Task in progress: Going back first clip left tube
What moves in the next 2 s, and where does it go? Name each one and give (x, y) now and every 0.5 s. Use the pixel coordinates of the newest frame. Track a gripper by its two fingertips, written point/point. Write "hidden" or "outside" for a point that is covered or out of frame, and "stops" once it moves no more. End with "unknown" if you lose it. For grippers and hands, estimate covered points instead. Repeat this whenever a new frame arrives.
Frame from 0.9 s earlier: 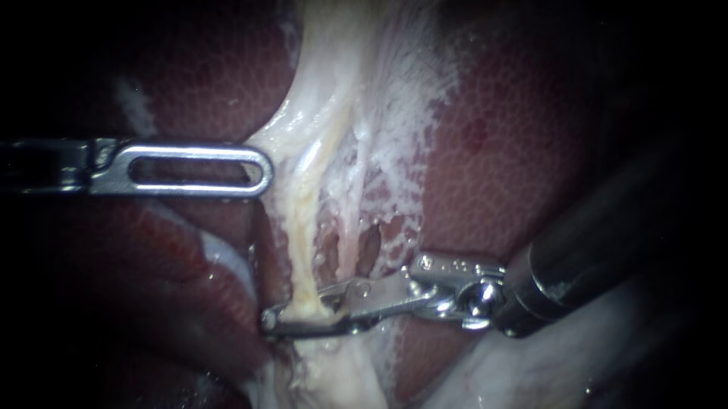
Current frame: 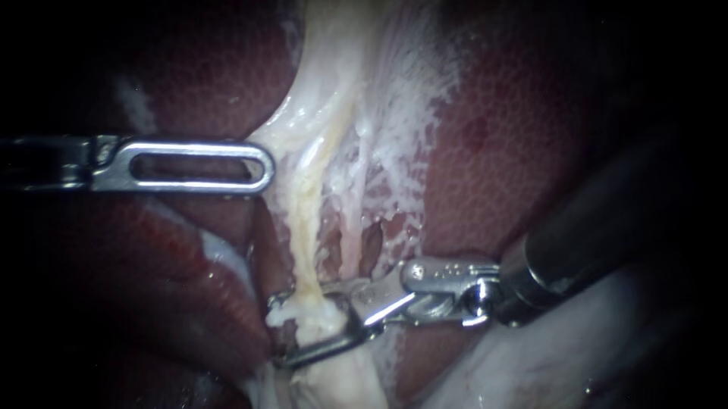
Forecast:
right gripper: (270, 300)/(276, 362) (278, 291)/(289, 360) (331, 266)/(340, 339) (413, 218)/(423, 297) (462, 185)/(474, 267)

